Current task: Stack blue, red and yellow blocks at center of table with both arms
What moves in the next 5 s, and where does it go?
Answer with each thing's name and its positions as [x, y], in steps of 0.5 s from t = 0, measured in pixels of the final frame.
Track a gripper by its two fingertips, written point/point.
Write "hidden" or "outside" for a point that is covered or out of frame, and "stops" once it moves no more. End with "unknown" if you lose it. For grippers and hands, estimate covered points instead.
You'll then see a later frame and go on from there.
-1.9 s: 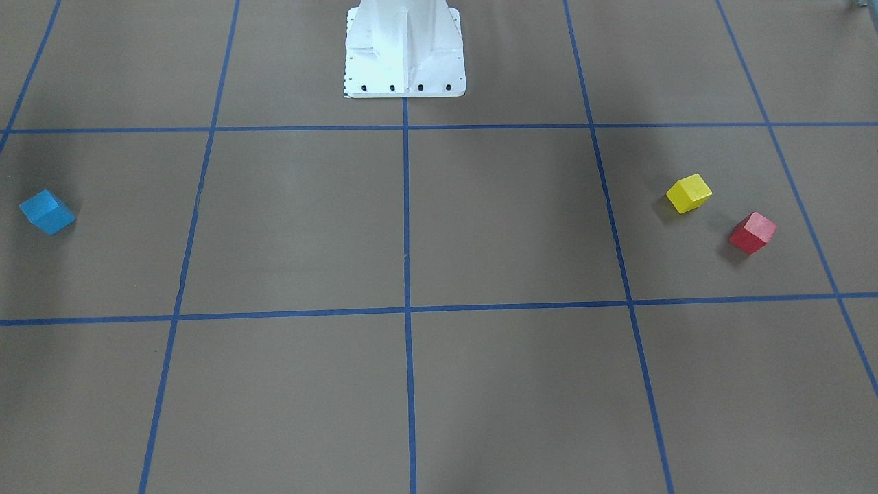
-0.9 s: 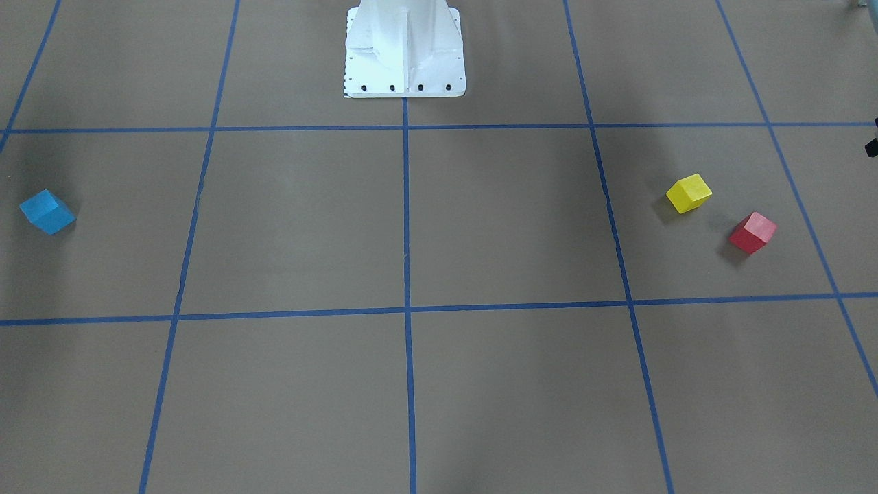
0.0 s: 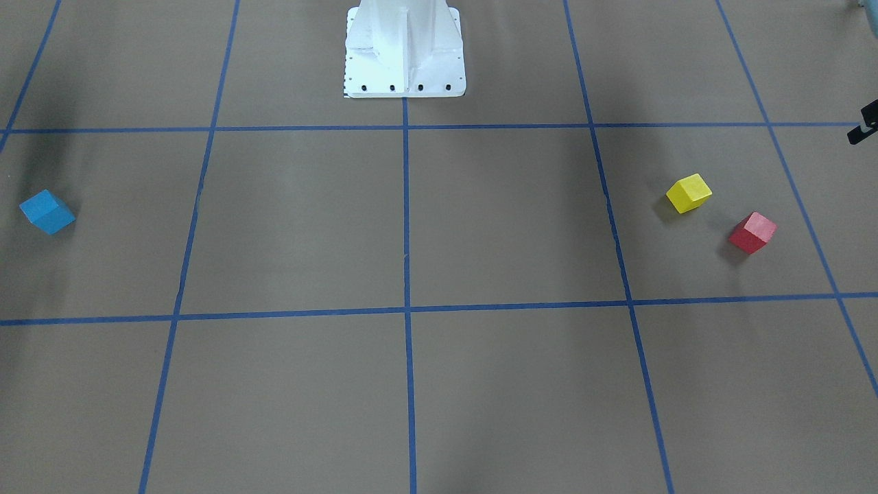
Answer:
blue block: [48, 211] [48, 211] [48, 211] [49, 211] [52, 213] [63, 221] [121, 243] [256, 245] [392, 247] [400, 248] [403, 250]
robot's right gripper: outside [47, 194]/outside [76, 192]/[35, 210] [69, 196]/[34, 215] [72, 203]/[39, 221] [79, 215]/[53, 231] [142, 237]/[112, 250] [310, 239]/[280, 245] [413, 252]/[384, 253] [424, 252]/[396, 252] [420, 255]/[393, 255]

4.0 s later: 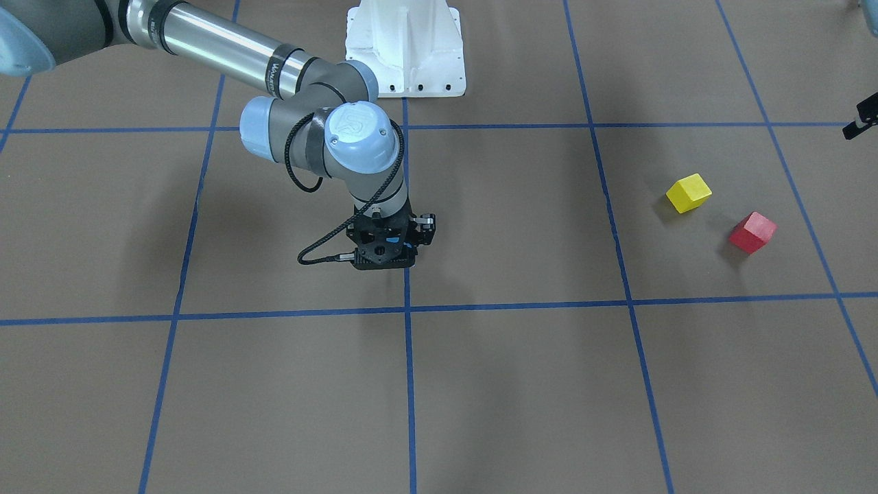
robot's left gripper: outside/[848, 135] outside/[847, 135] outside/[847, 135] outside/[848, 136] [875, 171]/[833, 168] [854, 206]/[807, 202] [835, 217]/[786, 200] [803, 228]/[759, 202] [798, 238]/[756, 212] [782, 242]/[741, 217] [765, 248]/[727, 224]
robot's right gripper: [414, 252]/[386, 253] [423, 252]/[396, 252] [420, 255]/[393, 255] [423, 255]/[389, 256] [434, 249]/[385, 253] [401, 236]/[351, 241] [380, 236]/[330, 240] [367, 239]/[318, 242] [362, 240]/[313, 243] [356, 241]/[307, 244] [353, 242]/[305, 244]

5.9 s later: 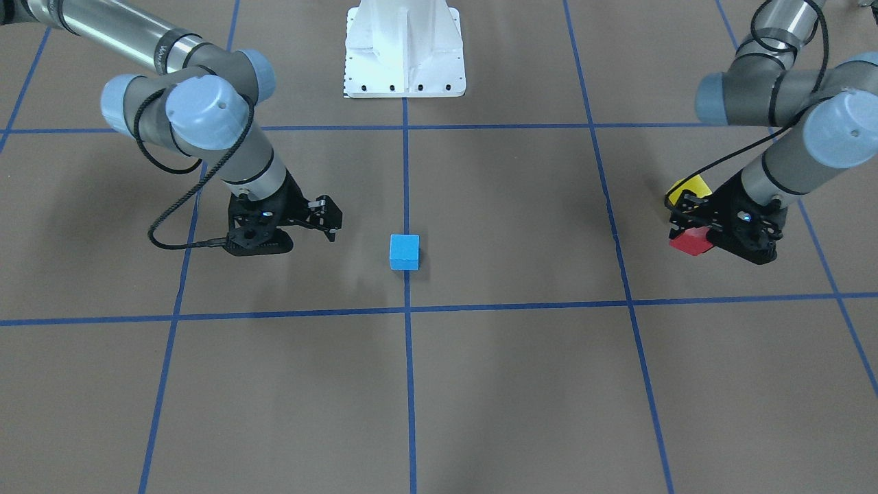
robot's left gripper: [697, 248]/[670, 237] [551, 226]/[522, 221] [449, 231]/[420, 229] [422, 239]/[393, 237] [421, 247]/[392, 245] stops
robot's right gripper: [328, 238]/[279, 242] [221, 239]/[169, 245] [147, 238]/[94, 246] stops

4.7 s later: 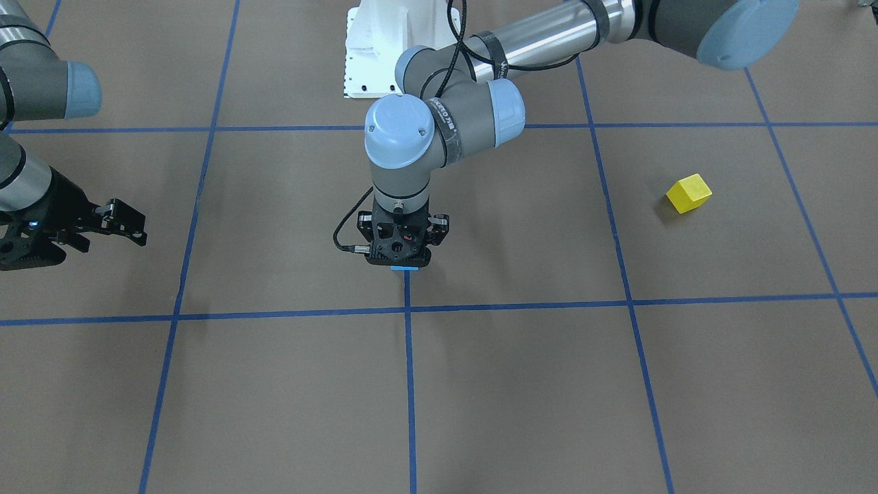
robot's left gripper: [419, 253]/[390, 251] [419, 253]/[390, 251] [420, 254]/[391, 252] [428, 250]/[378, 247] [460, 220]/[408, 215] [620, 194]/[571, 190] [728, 186]/[683, 190] [735, 193]/[693, 203] [730, 198]/[691, 210] [721, 198]/[681, 210] [707, 195]/[673, 205]

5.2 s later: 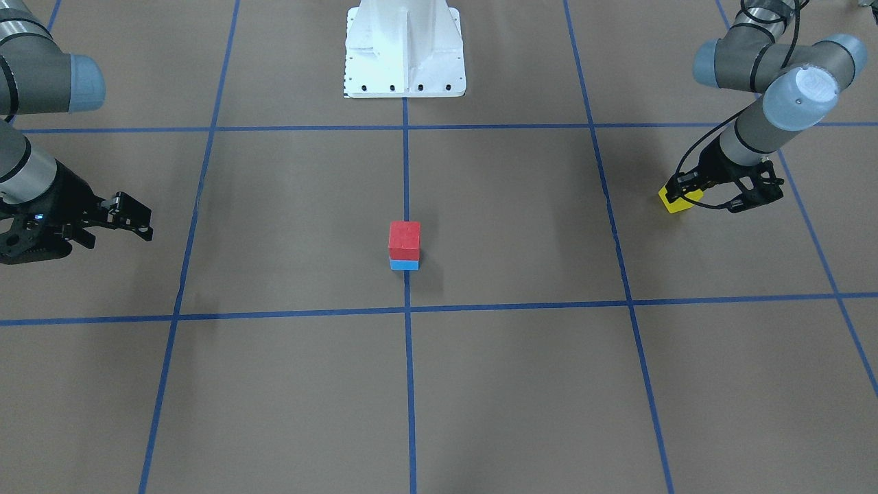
yellow block: [680, 193] [606, 184] [519, 197] [430, 221] [421, 223] [412, 225] [409, 226] stops
robot's left gripper: [692, 193]/[668, 200] [634, 179]/[610, 182] [518, 190]/[488, 189] [446, 223]/[415, 222] [433, 227]/[403, 226] [427, 229]/[397, 228] [424, 229]/[393, 229] stops

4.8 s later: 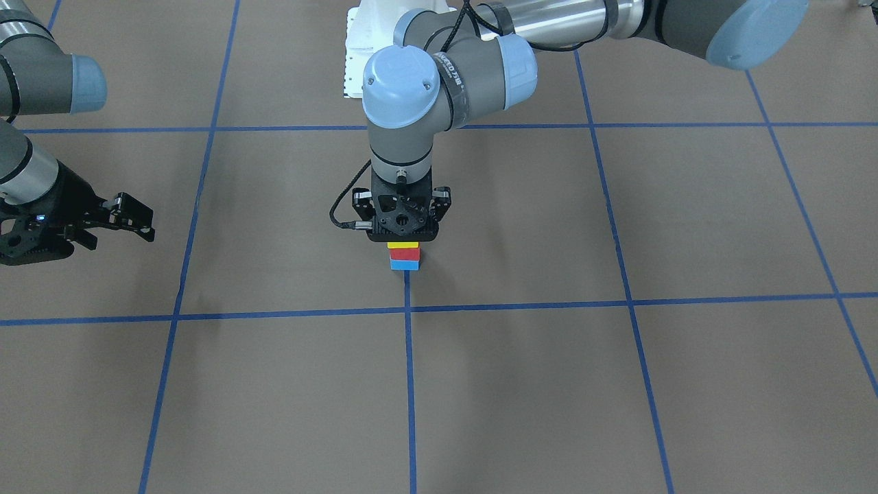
robot's left gripper: [418, 232]/[387, 232] [419, 232]/[388, 232] [419, 231]/[388, 231] [418, 231]/[388, 231] [418, 231]/[387, 231] [429, 229]/[376, 230] [435, 207]/[379, 208] [579, 186]/[522, 180] [819, 197]/[756, 183] outside outside
robot's right gripper: [152, 237]/[99, 245] [152, 237]/[99, 245] [152, 237]/[99, 245] [152, 237]/[99, 245] [152, 238]/[99, 245] [152, 238]/[99, 246] [152, 238]/[99, 246] [105, 243]/[50, 249] outside outside outside

